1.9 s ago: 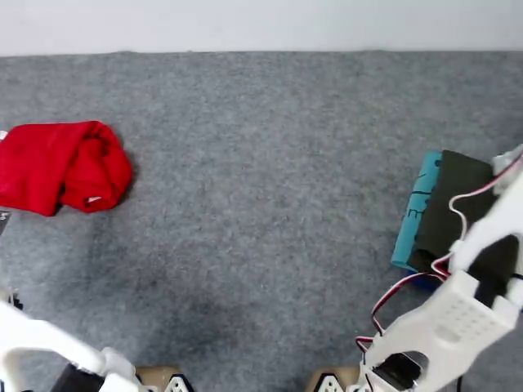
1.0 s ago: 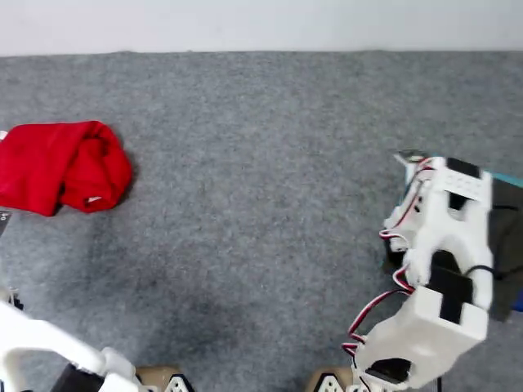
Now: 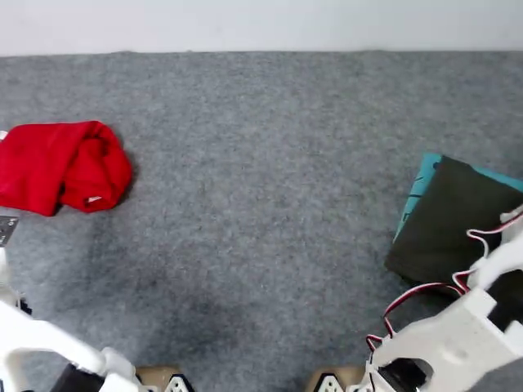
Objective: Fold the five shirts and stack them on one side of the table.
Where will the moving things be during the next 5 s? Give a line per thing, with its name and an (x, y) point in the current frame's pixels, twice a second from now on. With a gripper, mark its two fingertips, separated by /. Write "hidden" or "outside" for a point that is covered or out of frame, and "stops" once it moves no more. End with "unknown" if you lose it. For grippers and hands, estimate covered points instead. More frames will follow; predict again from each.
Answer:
red T-shirt: (62, 167) (62, 167) (62, 167) (62, 167) (64, 163) (157, 154) (189, 165) (214, 175) stops
left gripper: outside (3, 250)/(29, 260) (49, 184)/(84, 196) (72, 159)/(100, 167) (90, 140)/(96, 143) (166, 102)/(172, 105) (155, 127)/(175, 133) (146, 154)/(176, 163) (134, 181)/(164, 192) (100, 181)/(124, 189) (51, 180)/(70, 184)
right gripper: outside (492, 204)/(511, 208) (438, 225)/(454, 228) (410, 261)/(422, 264) (412, 266)/(422, 268) (410, 268)/(421, 269) (410, 268)/(421, 269) (395, 264)/(406, 264) (331, 247)/(346, 238) (310, 241)/(330, 227) (251, 238)/(274, 219)

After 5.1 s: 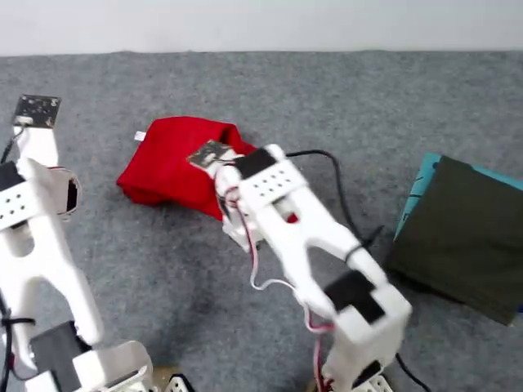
red T-shirt: (214, 175) (214, 175) (214, 175) (214, 170) (223, 180) (235, 198) (239, 199) (244, 200) (250, 201) (257, 204) (260, 206)
left gripper: (41, 180)/(59, 183) (26, 194)/(44, 194) (26, 196)/(44, 196) (26, 196)/(44, 196) (58, 193)/(78, 195) (115, 194)/(138, 203) (183, 223)/(207, 241) (205, 232)/(228, 252) (185, 222)/(209, 238) (159, 192)/(184, 203) (220, 207)/(241, 225)
right gripper: (239, 237)/(263, 217) (235, 240)/(261, 221) (240, 243)/(261, 227) (251, 177)/(258, 172) (279, 103)/(285, 96) (311, 62)/(317, 53) (313, 82)/(320, 75) (319, 92)/(326, 86) (338, 111)/(345, 105) (357, 134)/(364, 129) (363, 148)/(370, 143)

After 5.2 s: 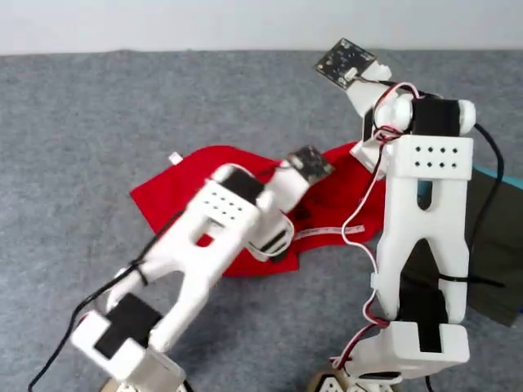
red T-shirt: (260, 206) (260, 206) (260, 206) (260, 201) (259, 191) (248, 170) (242, 159) (252, 183) (266, 231) (266, 234) (265, 211)
left gripper: (258, 222)/(278, 245) (275, 238)/(294, 263) (287, 249)/(296, 261) (282, 226)/(287, 231) (221, 180)/(227, 184) (136, 122)/(144, 124) (55, 73)/(65, 73) (9, 79)/(20, 81) (40, 142)/(52, 144) (92, 140)/(102, 145) (136, 119)/(144, 123)
right gripper: (363, 150)/(369, 145) (363, 150)/(369, 145) (363, 150)/(369, 145) (364, 150)/(370, 145) (369, 142)/(376, 138) (385, 126)/(393, 121) (442, 86)/(452, 82) (513, 63)/(521, 60) (514, 135)/(521, 131) (472, 126)/(479, 119) (399, 73)/(405, 64)

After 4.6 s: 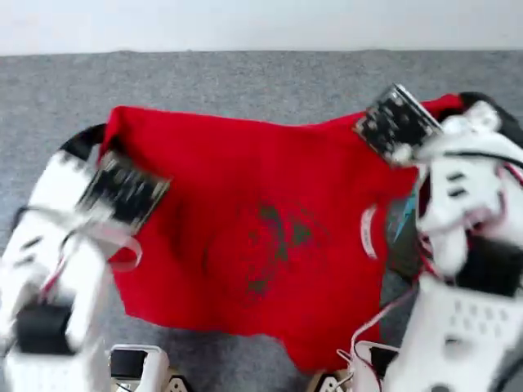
red T-shirt: (263, 225) (264, 208) (260, 207) (258, 239) (260, 252) (260, 256) stops
left gripper: (106, 125)/(116, 131) (135, 115)/(143, 118) (133, 107)/(140, 111) (140, 165)/(146, 170) (136, 217)/(142, 222) (133, 240)/(139, 245) (123, 247)/(139, 259) (110, 260)/(130, 272) (95, 271)/(114, 282) (85, 269)/(105, 278) (97, 243)/(117, 252)
right gripper: (454, 106)/(461, 97) (391, 70)/(398, 61) (361, 76)/(366, 68) (357, 157)/(364, 152) (365, 224)/(372, 219) (357, 276)/(369, 270) (353, 288)/(372, 279) (355, 288)/(374, 279) (345, 277)/(362, 268) (321, 255)/(336, 246) (321, 245)/(333, 238)

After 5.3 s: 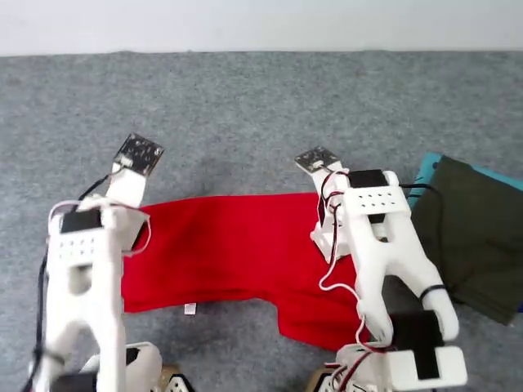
left gripper: (110, 222)/(131, 230) (112, 214)/(129, 222) (114, 206)/(128, 213) (142, 211)/(152, 218) (127, 183)/(137, 189) (141, 163)/(150, 169) (249, 222)/(256, 229) (302, 258)/(307, 266) (318, 280)/(321, 288) (333, 302)/(336, 310) (331, 278)/(334, 286)
right gripper: (332, 248)/(342, 243) (335, 256)/(345, 251) (339, 265)/(348, 260) (340, 266)/(349, 262) (343, 248)/(352, 244) (353, 214)/(362, 210) (417, 237)/(427, 236) (443, 248)/(452, 248) stops

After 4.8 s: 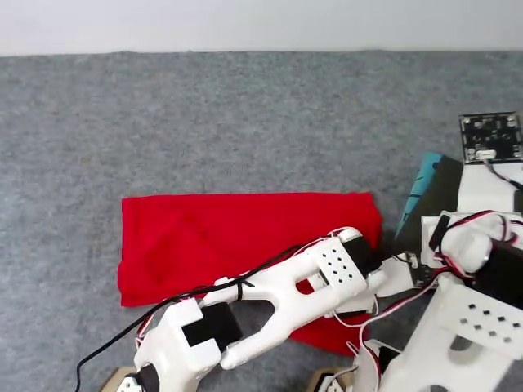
left gripper: (335, 294)/(337, 302) (325, 253)/(328, 261) (307, 242)/(311, 249) (292, 225)/(297, 233) (292, 230)/(296, 238) (277, 250)/(282, 258) (266, 238)/(271, 244) (279, 235)/(284, 242) (258, 248)/(263, 255) (296, 273)/(300, 281) (343, 325)/(346, 333)
right gripper: (441, 252)/(451, 252) (441, 252)/(451, 252) (436, 255)/(446, 255) (436, 255)/(446, 255) (436, 255)/(446, 255) (436, 255)/(446, 255) (436, 255)/(446, 255) (436, 255)/(446, 255) (436, 255)/(446, 255) (437, 257)/(446, 257) (437, 261)/(447, 261)

